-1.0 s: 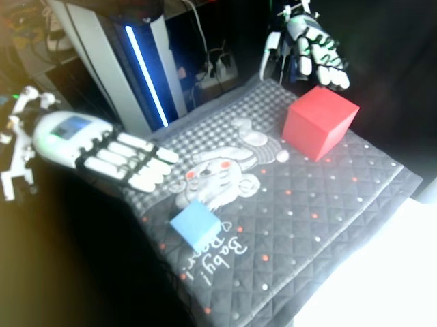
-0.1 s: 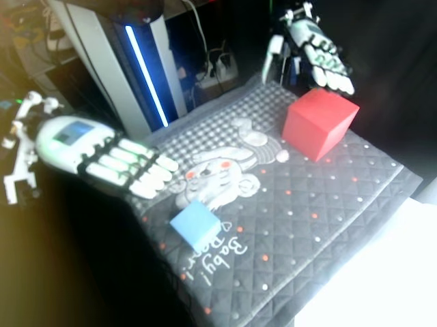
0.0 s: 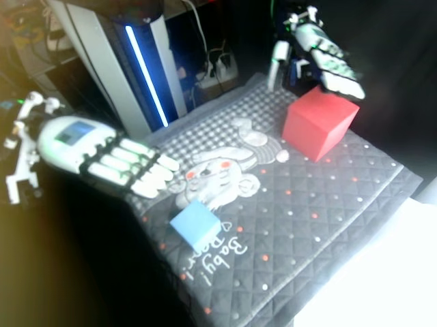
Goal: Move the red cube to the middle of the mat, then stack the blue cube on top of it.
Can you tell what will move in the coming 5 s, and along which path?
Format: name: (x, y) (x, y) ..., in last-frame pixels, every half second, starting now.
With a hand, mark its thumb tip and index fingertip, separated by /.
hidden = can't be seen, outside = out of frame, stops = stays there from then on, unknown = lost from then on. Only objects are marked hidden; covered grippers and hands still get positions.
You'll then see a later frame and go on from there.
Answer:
red cube: (320, 123) (321, 121) (320, 124) (320, 123) (318, 125) (313, 121) (298, 108) (279, 137) (274, 147) (277, 148) (279, 149)
left robot hand: (141, 157)/(178, 167) (142, 157)/(178, 168) (143, 157)/(180, 166) (143, 158)/(180, 168) (143, 159)/(180, 170) (142, 160)/(179, 172) (143, 160)/(180, 172) (142, 161)/(179, 174) (143, 162)/(176, 181) (159, 179)/(203, 192) (170, 187)/(217, 194)
right robot hand: (270, 90)/(333, 89) (287, 114)/(356, 119) (287, 119)/(354, 123) (281, 111)/(349, 109) (283, 117)/(358, 126) (280, 118)/(337, 134) (260, 95)/(313, 97) (245, 121)/(289, 143) (232, 115)/(285, 142) (251, 93)/(310, 94) (265, 83)/(324, 69)

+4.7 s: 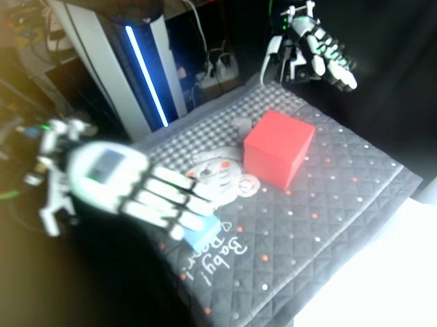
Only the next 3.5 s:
blue cube: (196, 225) (195, 215) (194, 205) (219, 174) (251, 137) (276, 117) (285, 113) (285, 112)
left robot hand: (167, 187)/(216, 197) (171, 186)/(217, 192) (175, 185)/(217, 188) (204, 155)/(257, 148) (239, 117)/(308, 99) (262, 103)/(326, 98) (265, 101)/(327, 95) (232, 103)/(294, 90)
right robot hand: (262, 84)/(321, 73) (266, 83)/(327, 67) (270, 81)/(333, 60) (274, 79)/(343, 59) (278, 77)/(353, 58) (281, 76)/(359, 56) (281, 77)/(361, 55) (279, 80)/(361, 54)

